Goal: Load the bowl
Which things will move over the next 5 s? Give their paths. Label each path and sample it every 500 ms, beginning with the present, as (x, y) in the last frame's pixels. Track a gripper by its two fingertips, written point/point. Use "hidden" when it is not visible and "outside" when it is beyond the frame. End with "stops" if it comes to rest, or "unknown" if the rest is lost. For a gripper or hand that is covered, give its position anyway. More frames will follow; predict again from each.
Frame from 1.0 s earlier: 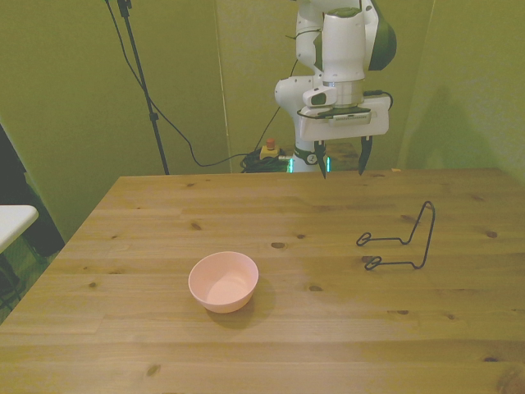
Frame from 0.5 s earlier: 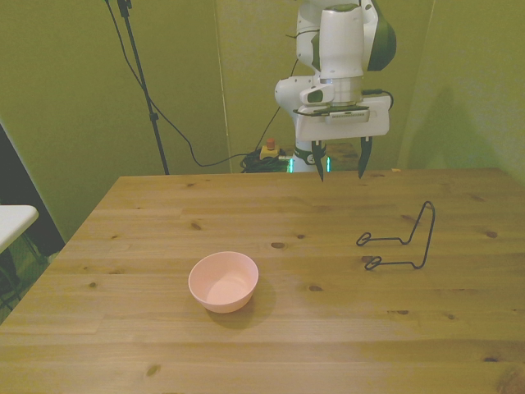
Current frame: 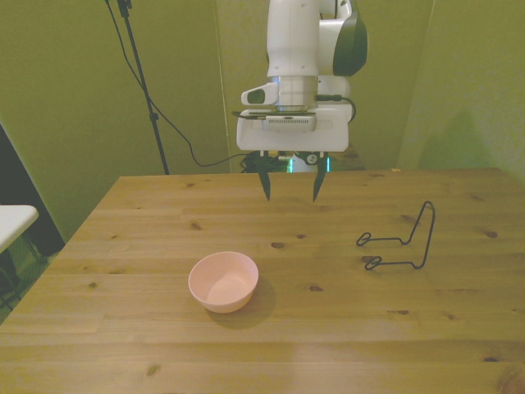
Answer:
pink bowl: (224, 282) (224, 282) (224, 282) (223, 280) (223, 277) (222, 275) (274, 249) (325, 223) (377, 197) (387, 209) (393, 217)
robot gripper: (269, 201)/(313, 202) (244, 250)/(290, 255) (240, 284)/(285, 294) (242, 284)/(275, 293) (244, 285)/(265, 292) (246, 285)/(255, 291) (293, 248)/(303, 252) (340, 211)/(350, 213) (386, 175)/(398, 175) (393, 185)/(405, 184) (399, 193)/(410, 191)

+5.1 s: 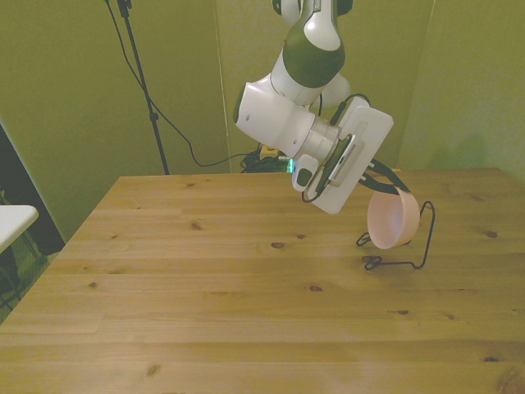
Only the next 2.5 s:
pink bowl: (394, 218) (399, 225) (398, 231) stops
robot gripper: (399, 195)/(410, 192) (405, 202)/(417, 199) (404, 208)/(415, 205) (380, 201)/(398, 191) (355, 194)/(381, 177) (331, 187)/(364, 163)

